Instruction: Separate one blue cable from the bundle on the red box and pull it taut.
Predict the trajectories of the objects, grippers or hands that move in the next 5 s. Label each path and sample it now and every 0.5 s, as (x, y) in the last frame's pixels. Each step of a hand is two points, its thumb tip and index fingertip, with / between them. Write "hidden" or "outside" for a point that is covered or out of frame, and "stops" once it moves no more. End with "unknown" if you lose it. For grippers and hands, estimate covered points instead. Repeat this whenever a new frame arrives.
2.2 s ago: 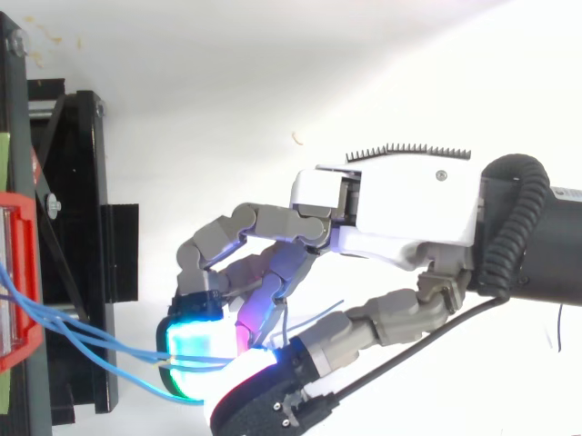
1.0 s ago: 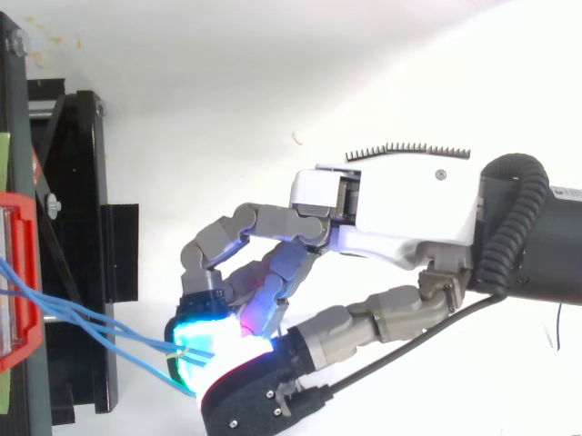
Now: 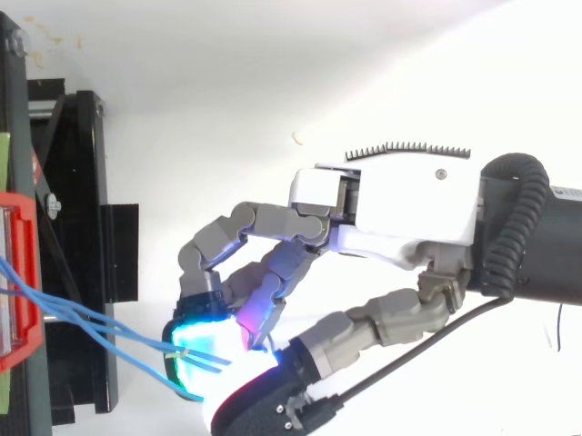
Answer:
blue cable with tape marker: (144, 341) (143, 342) (142, 342) (139, 346) (136, 350) (135, 352) (134, 353) (135, 356) (135, 352) (134, 348) (133, 343)
blue cable: (147, 370) (146, 371) (145, 372) (143, 375) (141, 378) (141, 379) (140, 380) (141, 381) (140, 377) (140, 373) (139, 369)
blue cable: (164, 350) (163, 351) (162, 352) (159, 357) (157, 361) (156, 362) (156, 366) (157, 369) (156, 365) (155, 362) (154, 359)
robot hand with glowing fingertips: (209, 417)/(192, 393) (207, 417)/(190, 393) (205, 417)/(187, 393) (200, 410)/(184, 395) (196, 404)/(182, 397) (193, 405)/(179, 395) (198, 414)/(177, 394) (219, 426)/(177, 395) (211, 420)/(178, 394) (203, 413)/(178, 393) (195, 407)/(178, 391)

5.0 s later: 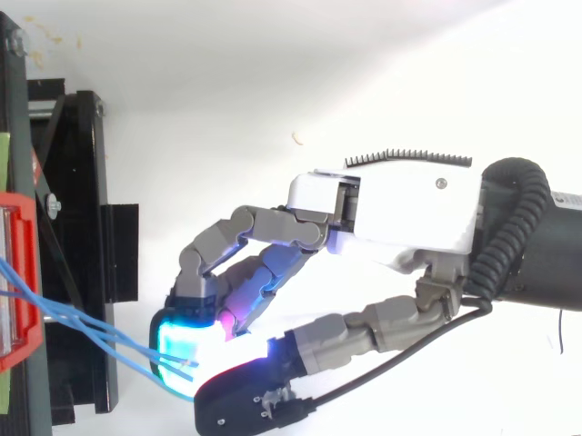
blue cable with tape marker: (133, 343) (129, 339) (133, 341) (133, 341) (133, 340) (136, 335) (139, 337) (142, 351) (146, 365) (150, 367) (155, 361)
blue cable: (139, 369) (135, 366) (138, 366) (138, 366) (138, 365) (140, 356) (143, 354) (147, 365) (151, 376) (152, 374) (152, 362)
blue cable: (154, 359) (150, 354) (153, 356) (153, 356) (153, 355) (156, 347) (158, 348) (159, 363) (160, 377) (151, 361) (135, 324)
robot hand with glowing fingertips: (195, 407)/(178, 391) (185, 379)/(177, 381) (193, 393)/(179, 387) (193, 393)/(179, 387) (193, 391)/(180, 388) (201, 386)/(190, 380) (213, 390)/(202, 383) (228, 409)/(216, 401) (244, 428)/(229, 420) (257, 433)/(242, 423) (268, 428)/(255, 416)

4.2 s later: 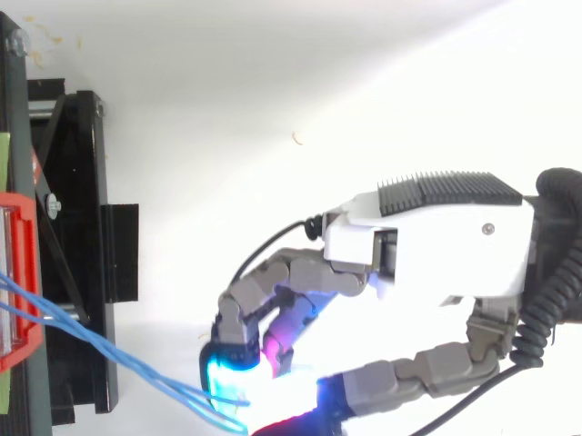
blue cable with tape marker: (147, 371) (152, 364) (157, 358) (159, 355) (155, 356) (158, 351) (160, 349) (156, 357) (154, 362) stops
blue cable: (153, 381) (152, 369) (151, 358) (150, 352) (148, 354) (150, 349) (152, 348) (150, 355) (149, 362) stops
blue cable: (161, 383) (145, 346) (129, 309) (119, 284) (120, 277) (121, 279) (121, 282) (121, 280) (120, 279) stops
robot hand with glowing fingertips: (250, 434)/(235, 427) (261, 431)/(247, 420) (272, 426)/(260, 413) (276, 422)/(264, 413) (269, 420)/(255, 425) (275, 412)/(263, 422) (281, 411)/(270, 418) (275, 419)/(263, 425) (270, 425)/(257, 431) stops

